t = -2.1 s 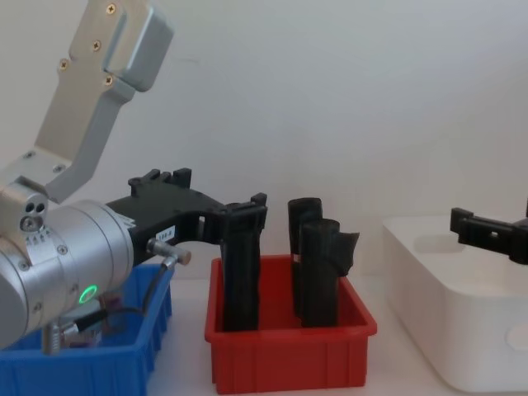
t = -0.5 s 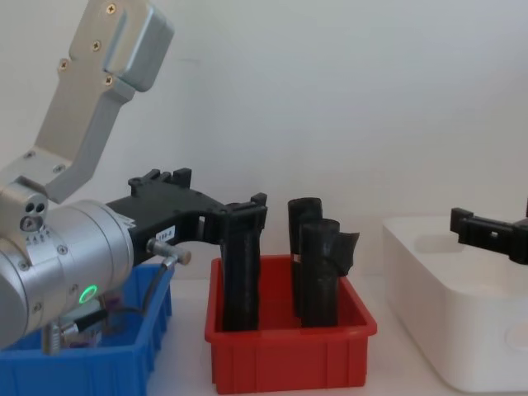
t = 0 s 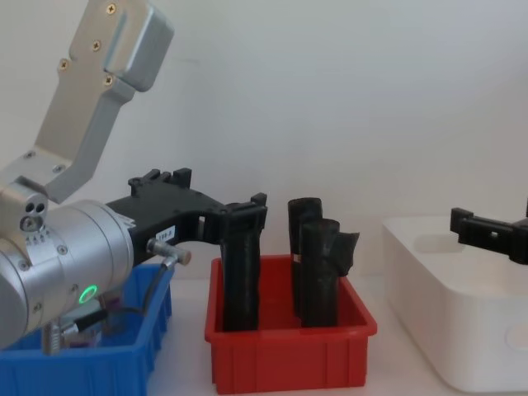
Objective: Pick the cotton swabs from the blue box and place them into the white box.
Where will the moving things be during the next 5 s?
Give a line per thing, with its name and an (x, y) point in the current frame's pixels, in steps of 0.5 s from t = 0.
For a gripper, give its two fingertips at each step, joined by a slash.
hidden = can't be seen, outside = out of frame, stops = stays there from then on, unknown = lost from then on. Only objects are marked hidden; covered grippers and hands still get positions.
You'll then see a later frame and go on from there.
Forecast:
cotton swab jar with light blue lid: (78, 338) (78, 338) (78, 338) (78, 338) (78, 338) (78, 338) (78, 338) (86, 313) (95, 282) (105, 251) (114, 230)
left gripper: (261, 206)/(185, 178) (257, 206)/(182, 179) (217, 225)/(144, 203) (176, 243)/(106, 226) (140, 274)/(74, 259) (115, 299)/(49, 283) (102, 312)/(52, 300) (109, 288)/(66, 278) (120, 256)/(80, 246) (131, 223)/(95, 214) (142, 203)/(106, 192)

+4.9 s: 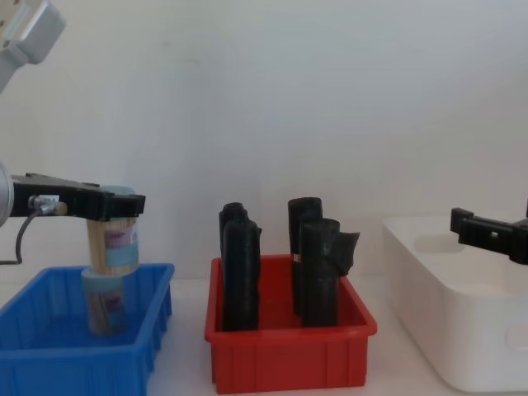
cotton swab jar with light blue lid: (113, 231) (118, 227) (153, 228) (196, 229) (240, 232) (266, 234) (280, 235) (284, 235) stops
left gripper: (140, 204)/(105, 193) (147, 199)/(111, 187) (179, 199)/(145, 188) (221, 201)/(189, 188) (266, 203)/(234, 189) (293, 204)/(263, 189) (309, 205)/(278, 189) (314, 205)/(282, 189) stops
right gripper: (456, 220)/(526, 206) (456, 220)/(526, 206) (456, 220)/(526, 206) (456, 220)/(526, 206) (456, 220)/(526, 206) (456, 220)/(526, 206) (444, 225)/(517, 209) (404, 244)/(472, 221) (342, 271)/(401, 237) (299, 277)/(348, 238) (270, 270)/(308, 231)

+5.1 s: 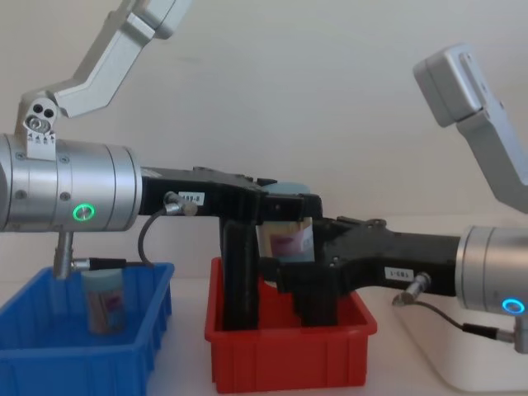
cotton swab jar with light blue lid: (285, 235) (281, 235) (280, 232) (313, 229) (388, 218) (450, 235) (452, 312) hidden hidden hidden hidden
left gripper: (314, 205)/(282, 189) (312, 205)/(280, 189) (319, 210)/(262, 185) (319, 210)/(262, 185) (319, 210)/(262, 185) (319, 210)/(262, 185) (319, 210)/(262, 185) (319, 210)/(262, 185) (317, 211)/(258, 185) (308, 214)/(248, 186) (290, 212)/(224, 183)
right gripper: (264, 268)/(300, 229) (257, 257)/(289, 229) (257, 254)/(287, 225) (290, 251)/(322, 224) (364, 237)/(396, 218) (430, 227)/(467, 213) (453, 233)/(508, 218) (460, 231)/(518, 216) (462, 228)/(522, 212) (462, 228)/(523, 212) (459, 225)/(525, 210)

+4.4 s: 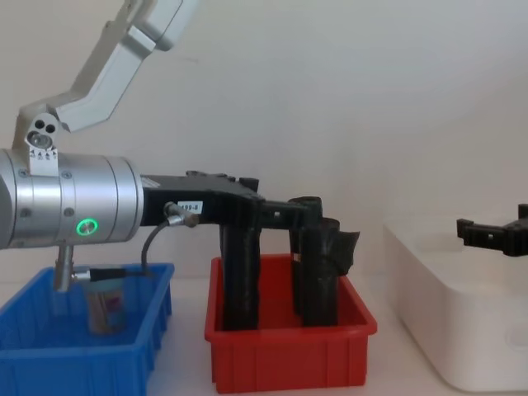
left gripper: (312, 215)/(252, 186) (294, 212)/(228, 183) (275, 210)/(204, 180) (267, 208)/(193, 179) (264, 207)/(189, 179) (262, 207)/(186, 178) stops
right gripper: (462, 229)/(523, 213) (460, 225)/(525, 210) (457, 222)/(526, 208) (456, 221)/(526, 207) (456, 221)/(526, 207) (456, 220)/(526, 206) (456, 220)/(526, 206) (456, 220)/(526, 206) (453, 220)/(524, 205) (439, 216)/(510, 201) (424, 212)/(496, 196)

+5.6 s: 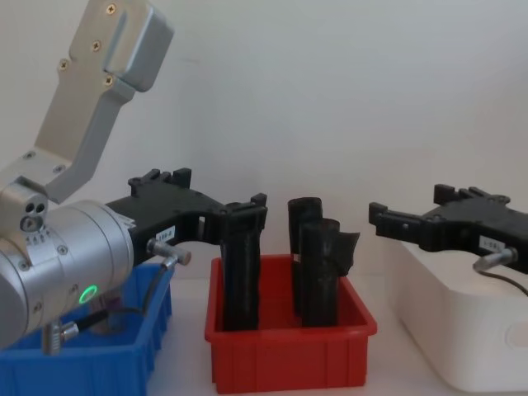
black garbage bag roll: (319, 282) (319, 282) (319, 282) (319, 282) (314, 280) (311, 261) (334, 205) (396, 168) (443, 169) (451, 262) (445, 297)
right gripper: (375, 214)/(440, 194) (341, 230)/(401, 209) (318, 243)/(370, 217) (300, 248)/(346, 226) (292, 248)/(324, 235) (290, 226)/(321, 214) (314, 166)/(345, 157) (373, 128)/(407, 118) (418, 128)/(453, 118) (421, 147)/(465, 133) (410, 158)/(469, 139)

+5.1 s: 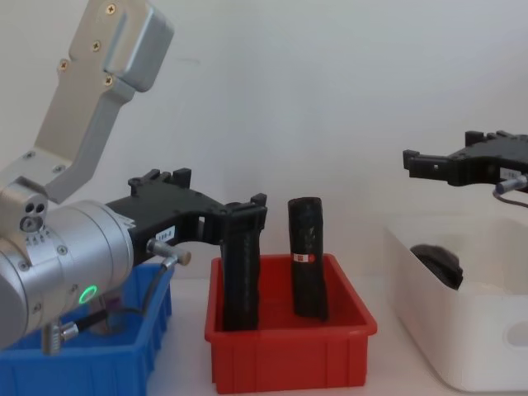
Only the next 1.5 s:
black garbage bag roll: (444, 300) (446, 315) stops

